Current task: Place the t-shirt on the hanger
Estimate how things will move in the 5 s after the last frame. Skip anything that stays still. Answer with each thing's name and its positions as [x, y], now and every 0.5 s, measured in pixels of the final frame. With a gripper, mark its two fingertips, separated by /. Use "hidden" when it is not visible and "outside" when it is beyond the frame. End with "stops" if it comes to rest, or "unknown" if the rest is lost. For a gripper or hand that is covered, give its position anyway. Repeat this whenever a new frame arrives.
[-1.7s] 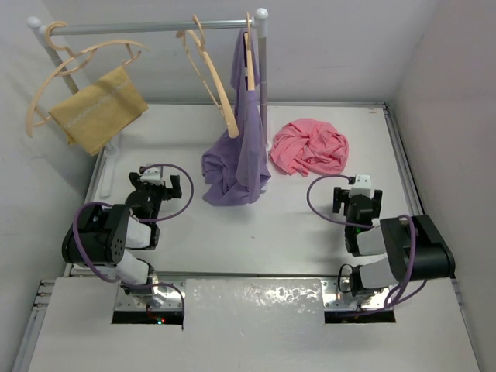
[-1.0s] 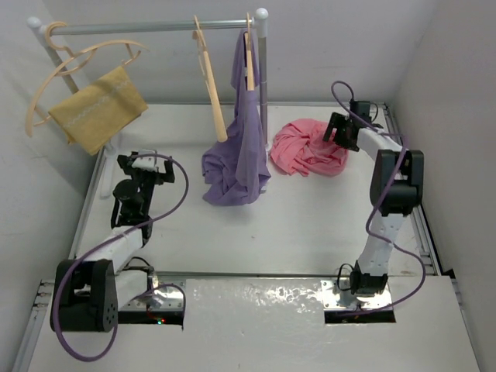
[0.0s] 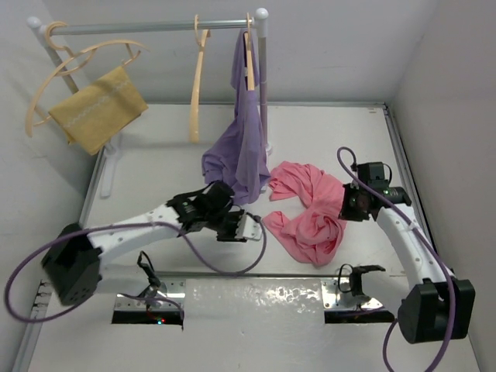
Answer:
pink t-shirt: [308, 212] [309, 212] [305, 214] [290, 222] [276, 228] [273, 223] [269, 218] [271, 220] stops
robot's left gripper: [246, 231]/[244, 239] [299, 225]/[293, 246] [296, 238]/[295, 239] [241, 229]/[240, 230] [244, 215]/[244, 216] [249, 197]/[249, 199] [236, 197]/[237, 198] [237, 212]/[235, 239] [261, 215]/[263, 224] [263, 217]/[271, 234] [260, 226]/[261, 227]
robot's right gripper: [340, 217]/[342, 217] [334, 221]/[339, 222] [342, 216]/[343, 216] [317, 231]/[318, 231] [283, 229]/[289, 225] [269, 260]/[283, 249] [295, 238]/[295, 238] [298, 200]/[298, 199] [281, 209]/[282, 208] [282, 206]/[282, 206] [287, 208]/[288, 208]

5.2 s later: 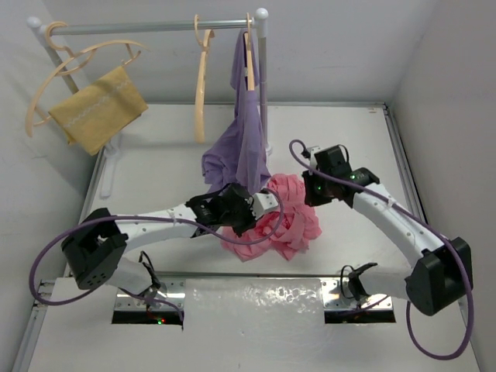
pink t-shirt: [275, 219] [274, 221] [270, 220] [262, 221] [250, 224] [251, 222] stops
robot's left gripper: [254, 224]/[255, 225] [254, 218]/[255, 219] [243, 213]/[243, 214] [218, 215]/[219, 216] [201, 211]/[201, 212] [213, 210]/[214, 212] [211, 209]/[214, 215] [187, 212]/[191, 217] [180, 209]/[184, 213] stops
robot's right gripper: [304, 202]/[308, 201] [278, 221]/[301, 208] [283, 258]/[296, 251] [274, 244]/[275, 243] [276, 223]/[277, 223] [277, 213]/[296, 211] [299, 166]/[321, 152] [240, 90]/[255, 70] [204, 84]/[222, 70] [202, 82]/[222, 71] [213, 82]/[217, 80]

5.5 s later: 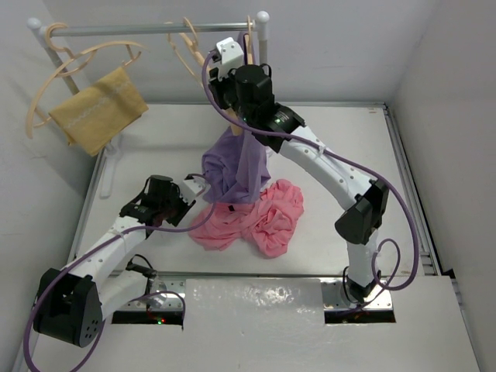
beige hanger: [205, 71] [208, 75] [211, 80] [199, 72] [191, 70] [186, 85] [182, 101] [223, 151] [265, 197] [280, 208] [279, 218]
robot's left gripper: [180, 208]/[184, 213] [180, 209]/[185, 213] [180, 209]/[185, 213] [180, 209]/[185, 214] [180, 209]/[185, 214] [180, 209]/[184, 214] [182, 213]/[186, 218] [189, 216]/[191, 222] [201, 193]/[206, 198] [207, 211]/[212, 215] [211, 212]/[211, 212]
robot's right gripper: [211, 84]/[215, 82] [210, 81]/[214, 79] [207, 81]/[217, 76] [202, 94]/[214, 86] [200, 87]/[204, 85] [201, 89]/[205, 86] [207, 122]/[210, 118] [240, 167]/[243, 163] [280, 209]/[283, 206] [291, 214]/[293, 210] [291, 225]/[294, 222]

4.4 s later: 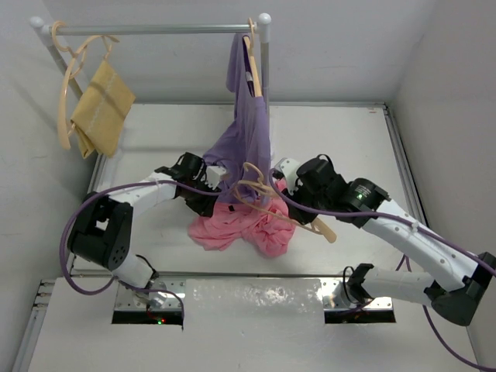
pink t-shirt: [253, 220] [253, 220] [252, 220] [250, 220] [250, 219] [247, 219] [241, 217] [238, 218] [239, 222] [236, 224] [233, 225]
beige hanger: [281, 207] [279, 217] [274, 225] [273, 226] [275, 226] [270, 220] [260, 211] [248, 213] [242, 221] [239, 221] [237, 217]
robot's left gripper: [207, 211]/[212, 215] [210, 213]/[211, 213] [212, 201]/[218, 205] [216, 209]/[217, 210] [215, 196]/[216, 197] [220, 190]/[220, 191] [224, 187]/[224, 188] [219, 187]/[219, 198] [182, 185]/[187, 203] [208, 208]/[207, 214] [208, 214]/[207, 217]
robot's right gripper: [290, 214]/[293, 211] [292, 224]/[295, 221] [286, 232]/[288, 229] [287, 241]/[289, 238] [290, 237]/[293, 234] [282, 235]/[283, 232] [276, 216]/[277, 212] [261, 223]/[263, 219] [254, 230]/[256, 227] [255, 232]/[256, 228] [251, 225]/[252, 221]

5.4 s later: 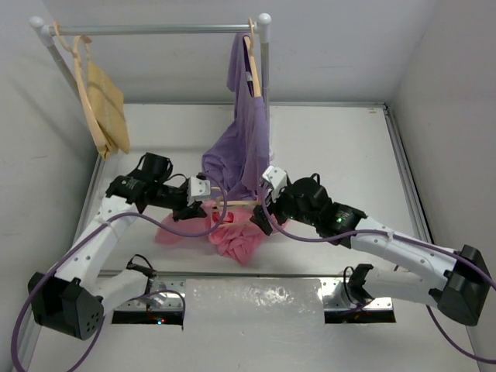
pink t-shirt: [231, 226] [230, 223] [229, 222] [229, 221] [229, 220] [236, 221] [246, 221] [247, 219] [240, 218] [240, 228] [241, 229]
beige hanger: [235, 211] [232, 197] [236, 189] [235, 189] [234, 189] [237, 196] [240, 206] [239, 205] [231, 203] [233, 218] [234, 217]
robot's left gripper: [207, 211]/[207, 215] [207, 201]/[208, 204] [207, 197]/[209, 200] [210, 195]/[211, 198] [211, 193]/[212, 196] [214, 207]/[214, 210] [210, 211]/[210, 214] [208, 207]/[208, 210] [208, 206]/[208, 210] [211, 215]/[210, 219] [214, 214]/[213, 218]
robot's right gripper: [251, 217]/[268, 194] [304, 186]/[335, 190] [241, 220]/[262, 212] [223, 210]/[240, 206] [240, 218]/[243, 218] [287, 202]/[288, 203] [303, 194]/[304, 194] [311, 188]/[311, 188] [275, 191]/[277, 189] [253, 219]/[260, 190] [253, 224]/[253, 220]

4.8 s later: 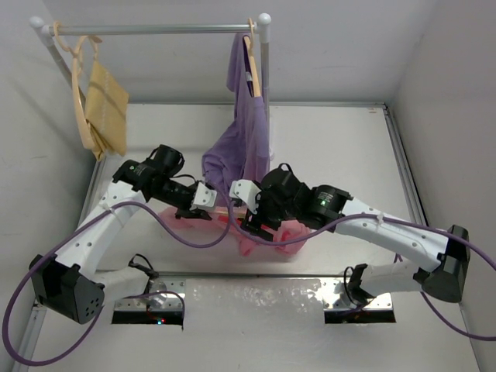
pink t-shirt: [240, 229] [243, 229] [272, 238] [273, 228] [273, 208] [256, 218] [192, 167] [188, 163] [182, 167] [176, 170] [171, 173]
beige hanger: [233, 217] [236, 216] [264, 211] [268, 201] [255, 192] [243, 182] [190, 122] [188, 105] [180, 119] [177, 124] [173, 128]
robot's left gripper: [213, 215]/[212, 218] [214, 210]/[213, 216] [207, 206]/[207, 211] [205, 202]/[204, 208] [166, 142]/[181, 174] [137, 120]/[167, 155] [23, 100]/[84, 98] [126, 130]/[158, 149] [156, 168]/[182, 190] [152, 164]/[179, 183] [159, 162]/[168, 169]
robot's right gripper: [250, 232]/[256, 207] [255, 225]/[256, 221] [281, 226]/[282, 222] [292, 217]/[293, 213] [282, 210]/[283, 206] [274, 204]/[274, 200] [209, 163]/[210, 160] [186, 128]/[189, 128] [166, 136]/[169, 137] [158, 134]/[160, 135] [151, 137]/[154, 138]

